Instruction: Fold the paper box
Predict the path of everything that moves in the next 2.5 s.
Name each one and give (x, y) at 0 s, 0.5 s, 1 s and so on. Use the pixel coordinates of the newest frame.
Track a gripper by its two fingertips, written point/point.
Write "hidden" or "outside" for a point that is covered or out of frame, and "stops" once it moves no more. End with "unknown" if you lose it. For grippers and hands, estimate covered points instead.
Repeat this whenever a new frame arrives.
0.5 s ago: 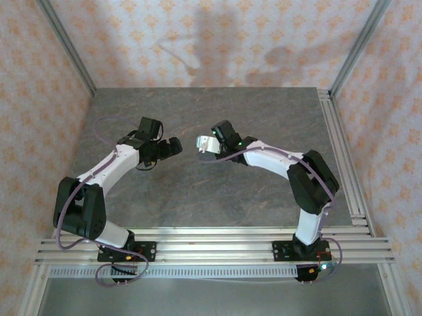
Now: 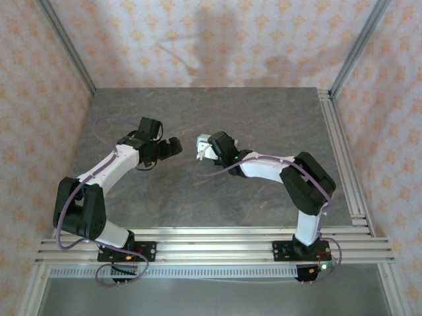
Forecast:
robot's left gripper: (157, 158)/(177, 149) (156, 159)/(177, 150) (152, 154)/(173, 146) (129, 146)/(153, 146) (124, 151)/(147, 148) (128, 147)/(151, 145)
robot's right gripper: (220, 150)/(221, 139) (221, 155)/(225, 135) (220, 158)/(228, 136) (265, 144)/(288, 138) (283, 151)/(304, 155) (283, 145)/(305, 149)

